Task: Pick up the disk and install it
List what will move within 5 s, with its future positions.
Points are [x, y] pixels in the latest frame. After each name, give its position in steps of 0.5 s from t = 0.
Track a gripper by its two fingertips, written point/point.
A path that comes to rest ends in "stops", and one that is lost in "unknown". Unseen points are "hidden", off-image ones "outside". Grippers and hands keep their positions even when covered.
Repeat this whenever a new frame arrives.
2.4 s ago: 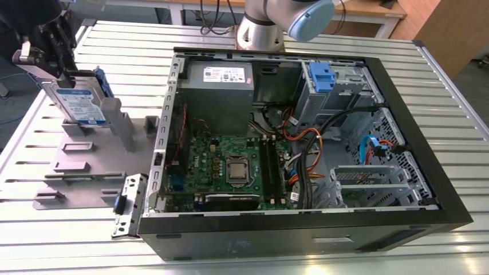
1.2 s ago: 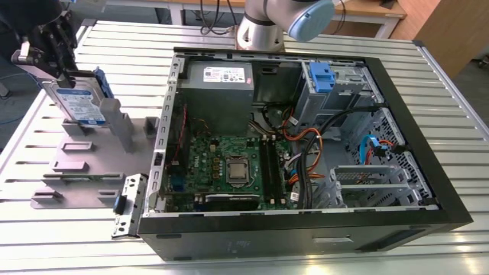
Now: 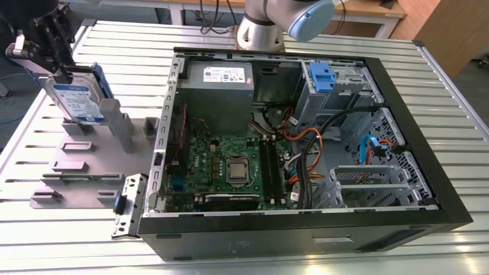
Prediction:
hard disk in blue caddy: [78, 95] [77, 93] [76, 91] [75, 90] [74, 88] [73, 86] [72, 84] [71, 83] [70, 81] stops
gripper: [73, 72]/[67, 82] [72, 70]/[66, 80] [71, 68]/[65, 78] [70, 66]/[63, 76] [68, 64]/[62, 74] [67, 62]/[61, 72] [66, 60]/[59, 70] [65, 58]/[58, 68] [63, 56]/[57, 66] [62, 54]/[55, 64] [61, 51]/[54, 61]

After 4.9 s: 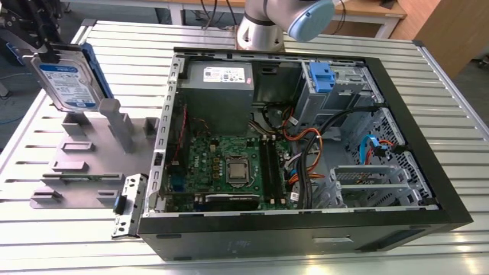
hard disk in blue caddy: [68, 79] [67, 77] [66, 74] [65, 73] [64, 71] [61, 65] [58, 60] [55, 55] [52, 49] [49, 44] [47, 40]
gripper: [61, 52]/[54, 62] [60, 50]/[53, 59] [58, 47]/[51, 57] [57, 46]/[50, 55] [56, 43]/[49, 53] [52, 36]/[44, 46] [47, 29]/[39, 38] [43, 22]/[35, 32] [39, 15]/[31, 25] [36, 10]/[27, 19] [33, 5]/[24, 15]

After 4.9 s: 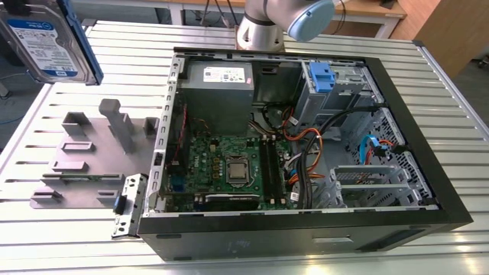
hard disk in blue caddy: [47, 40] [46, 40] [45, 39] [44, 37] [42, 34] [40, 29] [37, 23] [34, 18] [33, 15] [36, 15] [40, 15]
gripper: [34, 6]/[24, 16] [33, 5]/[24, 15] [33, 4]/[23, 13] [31, 2]/[22, 11] outside/[20, 8] outside/[15, 1] outside outside outside outside outside

